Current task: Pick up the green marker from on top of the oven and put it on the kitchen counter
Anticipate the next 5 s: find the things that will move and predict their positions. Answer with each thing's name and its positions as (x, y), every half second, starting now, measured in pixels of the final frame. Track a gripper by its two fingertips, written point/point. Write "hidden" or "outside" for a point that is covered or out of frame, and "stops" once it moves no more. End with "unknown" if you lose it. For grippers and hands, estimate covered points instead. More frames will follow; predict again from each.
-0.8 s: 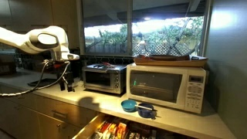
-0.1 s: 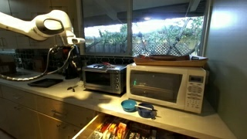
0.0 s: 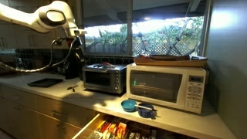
green marker: (109, 67) (109, 67) (109, 67) (109, 67) (109, 67) (109, 67) (109, 67) (107, 64) (98, 57) (85, 55) (79, 60)
gripper: (84, 65)/(81, 64) (91, 48)/(91, 47) (96, 54)/(97, 51) (102, 61)/(105, 58) (103, 63)/(105, 59) (106, 67)/(110, 64) (108, 67)/(111, 65) (106, 67)/(107, 66) (99, 56)/(99, 56) (83, 57)/(83, 56) (81, 59)/(81, 58)

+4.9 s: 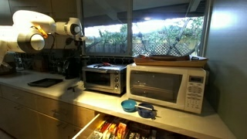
green marker: (81, 58) (73, 66) (69, 73) (71, 77) (71, 78) (71, 79) (73, 81) (73, 84) (73, 86) stops
gripper: (82, 58)/(82, 57) (71, 64)/(71, 64) (68, 75)/(68, 75) (70, 76)/(70, 77) (70, 79)/(70, 80) (72, 78)/(71, 78) (72, 82)/(71, 82) (72, 84)/(71, 84) (73, 84)/(72, 84) (74, 84)/(72, 85) (73, 73)/(69, 76)

